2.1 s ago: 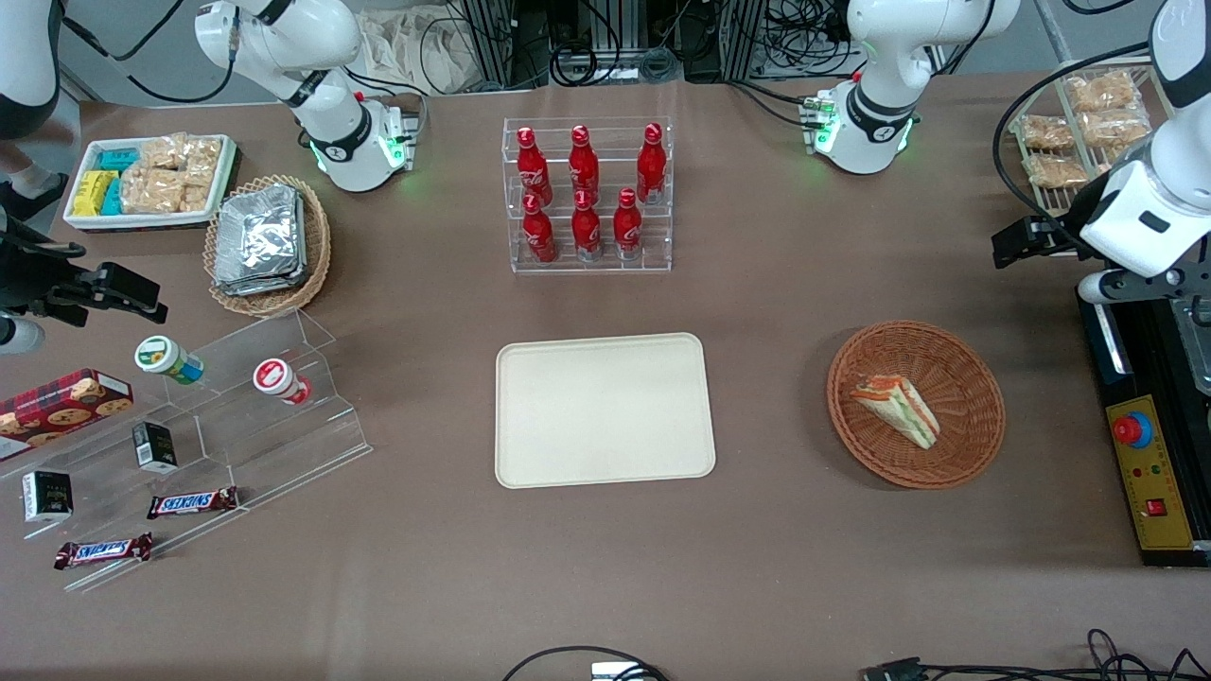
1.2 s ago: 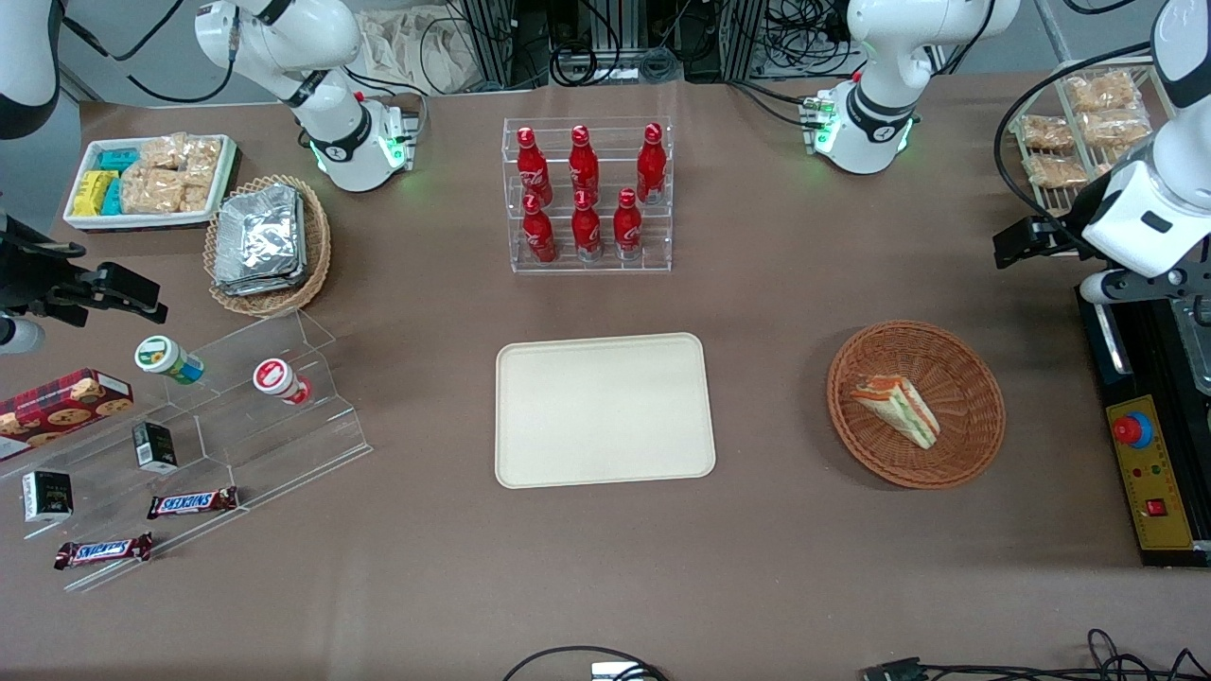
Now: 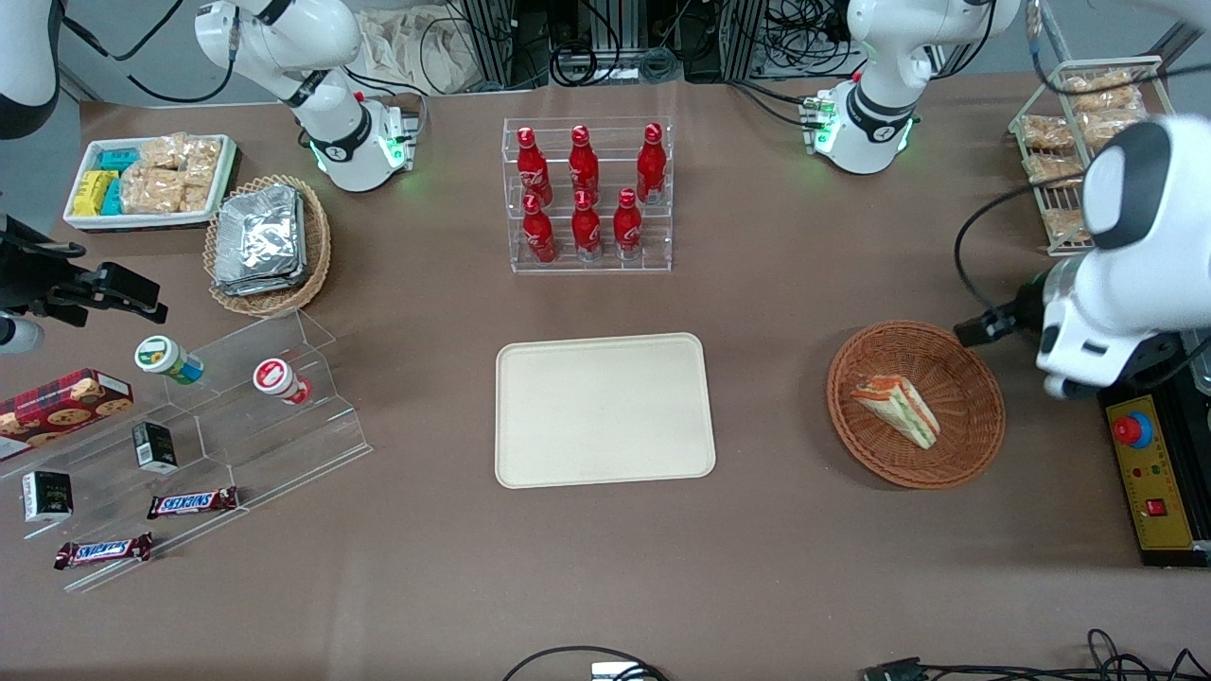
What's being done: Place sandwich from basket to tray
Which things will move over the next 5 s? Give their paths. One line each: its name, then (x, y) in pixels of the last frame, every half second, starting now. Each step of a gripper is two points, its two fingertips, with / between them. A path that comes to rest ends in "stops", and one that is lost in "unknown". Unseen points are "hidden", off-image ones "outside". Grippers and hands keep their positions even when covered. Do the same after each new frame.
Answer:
wrapped triangular sandwich: (901, 407) (901, 407) (901, 407) (901, 407) (901, 407) (898, 405) (892, 401) (808, 393) hidden hidden (683, 390)
gripper: (963, 329)/(1023, 300) (931, 379)/(978, 343) (912, 409)/(952, 371) (893, 422)/(928, 385) (890, 415)/(917, 387) (901, 411)/(913, 398) (889, 397)/(899, 393) (797, 383)/(809, 382) (725, 384)/(736, 383) (691, 383)/(701, 382) (682, 383)/(692, 383)

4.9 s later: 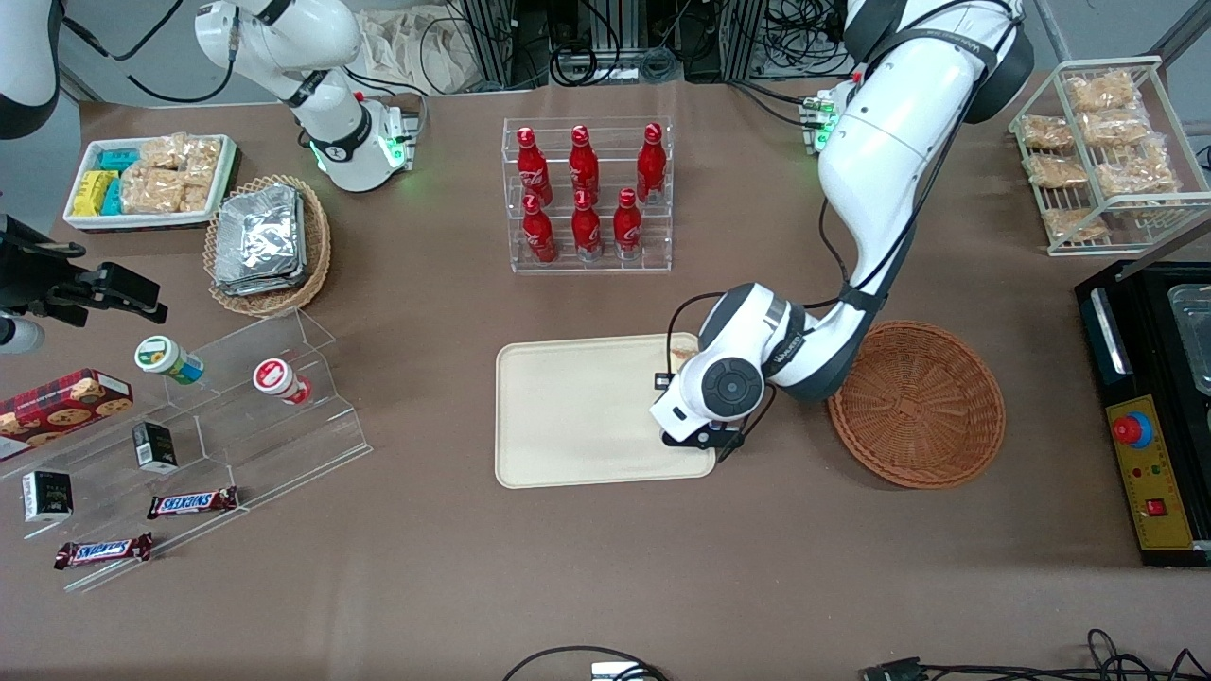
gripper: (683, 382)/(693, 382) (674, 387)/(701, 387) (688, 408)/(743, 406) (811, 359)/(877, 348) (906, 292)/(981, 281) (945, 261)/(1022, 249) (954, 258)/(1031, 247) (957, 255)/(1034, 244) (980, 255)/(1057, 242) (992, 254)/(1070, 241) (995, 263)/(1070, 250)

